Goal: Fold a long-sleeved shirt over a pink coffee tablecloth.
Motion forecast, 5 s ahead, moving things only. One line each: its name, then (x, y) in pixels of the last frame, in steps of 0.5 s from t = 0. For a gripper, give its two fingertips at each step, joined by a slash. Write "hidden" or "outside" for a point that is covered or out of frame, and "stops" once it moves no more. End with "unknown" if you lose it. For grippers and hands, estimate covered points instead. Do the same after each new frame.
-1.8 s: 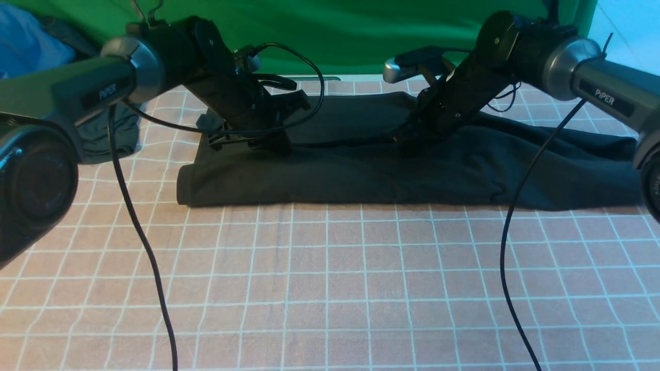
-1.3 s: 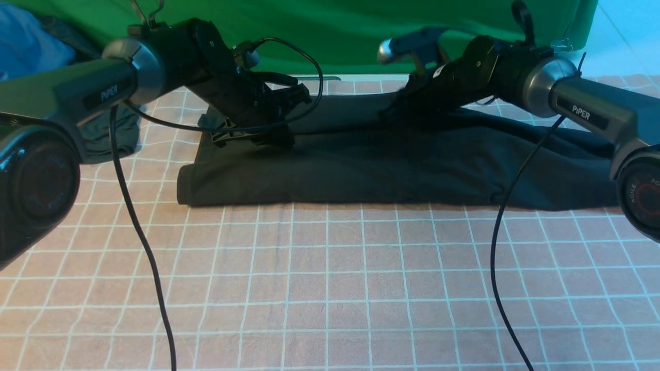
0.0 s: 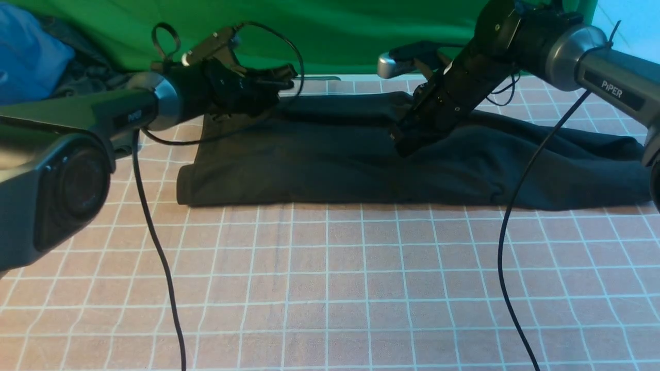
dark long-sleeved shirt: (404, 157) (404, 157) (404, 157) (397, 159) (389, 161) (380, 164) (371, 167) (363, 169) (354, 172) (345, 175) (339, 180)
robot's left gripper: (275, 93)/(275, 93) (237, 96)/(238, 95) (250, 143)/(251, 143) (254, 159)/(255, 159) (227, 141)/(228, 140) (172, 171)/(173, 171) (171, 181)/(219, 172) (216, 195)/(224, 193) (149, 189)/(153, 189) (116, 190)/(120, 189) (115, 199)/(119, 199)
robot's right gripper: (401, 147)/(402, 146) (414, 95)/(416, 94) (405, 132)/(407, 132) (411, 74)/(413, 73) (458, 82)/(460, 82) (559, 103)/(562, 103) (562, 131)/(564, 130) (561, 131)/(564, 131) (628, 168)/(645, 167) (574, 188)/(619, 190) (578, 216)/(582, 217)

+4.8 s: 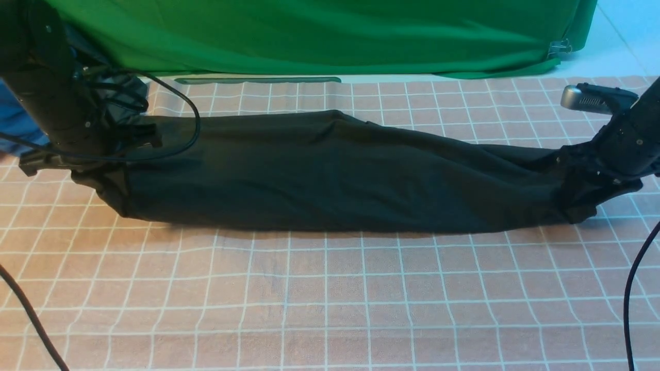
dark long-sleeved shirt: (340, 176) (338, 186) (336, 197) (333, 207) (331, 217) (329, 227) (326, 238) (324, 248) (322, 258) (319, 268) (317, 279)
robot's left gripper: (119, 190)/(122, 189) (83, 240)/(88, 239) (42, 317)/(47, 315) outside/(41, 329) (62, 227)/(98, 208) (156, 295)/(174, 289) (159, 301)/(177, 295) (159, 300)/(178, 294) (153, 261)/(170, 254) (137, 224)/(155, 216) (134, 226)/(152, 218)
robot's right gripper: (560, 200)/(587, 203) (620, 248)/(624, 248) (649, 341)/(655, 341) (640, 358)/outside (562, 251)/(600, 241) (497, 285)/(527, 268) (516, 260)/(519, 258) (508, 237)/(517, 231) (491, 165)/(506, 159) (363, 166)/(374, 153) (314, 218)/(328, 195)

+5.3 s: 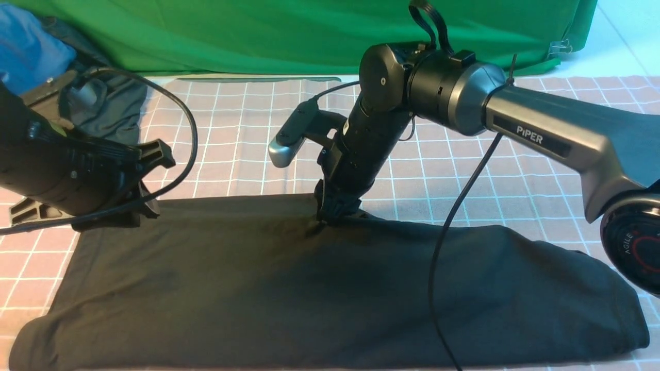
robot's left gripper: (135, 213)/(152, 206) (135, 213)/(152, 205) (110, 206)/(128, 199) (78, 206)/(98, 196) (83, 204)/(120, 190) (99, 205)/(104, 204) (86, 176)/(90, 175) (79, 173)/(97, 169) (72, 182)/(109, 174) (91, 198)/(101, 196) (82, 191)/(101, 187)
robot's right gripper: (319, 216)/(328, 201) (308, 181)/(310, 178) (304, 188)/(323, 167) (398, 87)/(404, 82) (430, 135)/(432, 133) (424, 127)/(428, 123) (421, 125)/(427, 121) (419, 126)/(424, 122) (414, 128)/(419, 124) stops

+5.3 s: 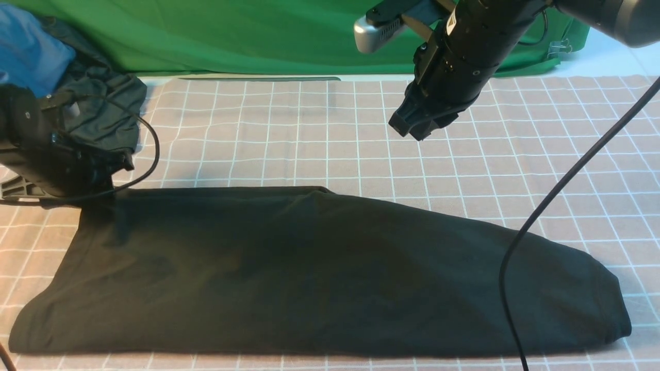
dark long-sleeved shirt: (311, 275) (310, 273) (308, 270) (308, 270) (308, 270) (308, 270) (308, 270) (340, 269) (374, 268) (327, 261) (294, 262)
robot's left gripper: (81, 197)/(109, 190) (90, 193)/(92, 193) (82, 174)/(85, 174) (81, 169)/(88, 168) (76, 132)/(87, 128) (87, 192)/(89, 191) (105, 250)/(106, 249) (113, 247)/(114, 246) (113, 247)/(114, 246) (113, 246)/(114, 246) (112, 238)/(113, 237)
robot's right gripper: (413, 128)/(419, 123) (412, 128)/(420, 122) (412, 128)/(420, 122) (424, 136)/(433, 128) (534, 156)/(552, 148) (573, 270)/(629, 264) (565, 303)/(599, 300) (601, 293)/(608, 292) outside (486, 147)/(493, 147) (313, 154)/(321, 154)

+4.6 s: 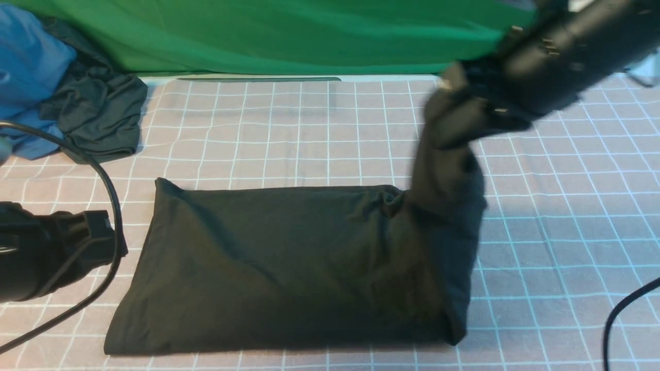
dark long-sleeved shirt: (312, 259) (287, 264) (273, 267) (265, 268) stops
robot's left gripper: (113, 244)/(114, 244) (109, 226)/(110, 226) (83, 176)/(85, 176) (84, 180)/(85, 180) (83, 179)/(84, 178) (144, 199)/(145, 199) (190, 285)/(191, 285) (162, 319)/(164, 319) (165, 266)/(166, 266) (143, 261)/(144, 260) (170, 212)/(171, 211)
robot's right gripper: (437, 132)/(444, 133) (279, 173)/(287, 174) (219, 224)/(226, 225) (153, 242)/(161, 242) (135, 241)/(182, 237) (395, 118)/(397, 117) (456, 172)/(459, 170) (449, 158)/(452, 157) stops

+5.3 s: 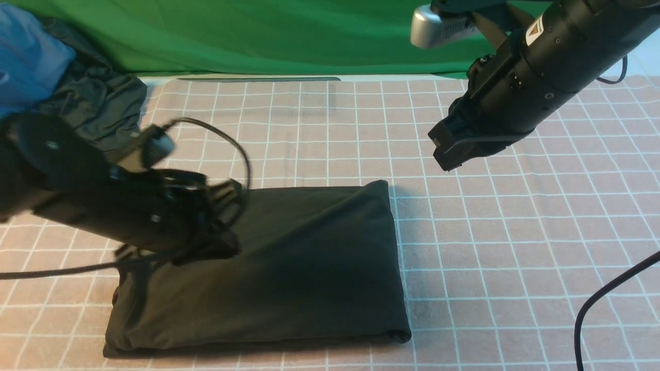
dark long-sleeved shirt: (265, 268) (265, 268) (265, 268) (265, 268) (271, 268) (292, 266) (336, 261) (362, 259) stops
robot's left gripper: (228, 246)/(229, 245) (263, 278)/(264, 277) (225, 171)/(226, 171) (180, 186)/(182, 186) (183, 201)/(185, 201) (183, 201)/(185, 201) (183, 200)/(185, 200) (166, 227)/(168, 226) (136, 270)/(138, 270) (80, 314)/(81, 314) (60, 288)/(61, 288)
robot's right gripper: (442, 155)/(445, 154) (441, 154)/(444, 153) (438, 180)/(461, 171) (374, 235)/(415, 221) (357, 259)/(388, 250) (417, 249)/(426, 246) (456, 240)/(480, 235) (569, 130)/(576, 128) outside outside outside

